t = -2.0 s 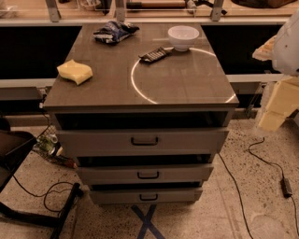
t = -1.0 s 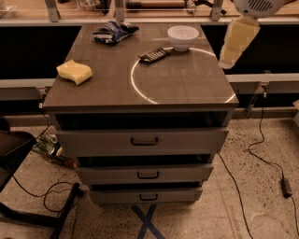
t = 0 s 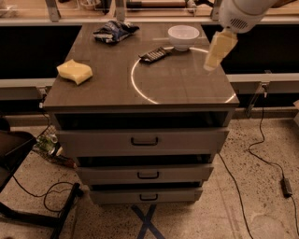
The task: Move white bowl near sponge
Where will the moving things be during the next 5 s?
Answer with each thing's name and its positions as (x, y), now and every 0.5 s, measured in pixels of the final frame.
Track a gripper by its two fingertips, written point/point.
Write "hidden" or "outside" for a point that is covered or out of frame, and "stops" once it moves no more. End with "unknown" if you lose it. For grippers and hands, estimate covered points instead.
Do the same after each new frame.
white bowl: (183, 38) (183, 38) (183, 38) (183, 38) (183, 38) (183, 38) (183, 38) (183, 38) (183, 38) (188, 34) (189, 32)
robot gripper with yellow fingers: (208, 69)/(218, 15) (202, 67)/(211, 18) (195, 66)/(205, 20) (190, 64)/(200, 22) (189, 61)/(197, 22) (188, 59)/(195, 22) (185, 58)/(192, 25) (184, 59)/(191, 27) (185, 52)/(188, 34) (185, 47)/(188, 37) (185, 46)/(187, 38)

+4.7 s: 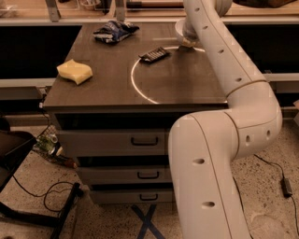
white bowl: (190, 32) (189, 32) (189, 32) (199, 22) (210, 11) (216, 4) hidden hidden hidden hidden hidden
robot gripper with yellow fingers: (185, 46)/(188, 38) (185, 46)/(187, 38) (185, 46)/(188, 38) (196, 36)/(198, 28) (207, 26)/(209, 17) (214, 19)/(216, 10) outside outside outside outside outside

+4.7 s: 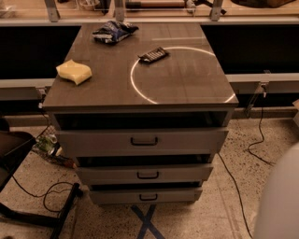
white bowl: hidden (211, 0) (204, 1) (192, 3) (181, 5) (151, 32) (121, 59) (121, 68) (121, 66) (119, 62) (114, 65)
robot gripper with yellow fingers: outside (214, 7)/(213, 0) (207, 9)/(206, 2) (196, 13)/(196, 4) (185, 16)/(186, 7) (158, 45)/(158, 35) (131, 74)/(130, 63) (132, 81)/(130, 70) (133, 78)/(131, 68) (131, 75)/(128, 64) (127, 77)/(124, 66)

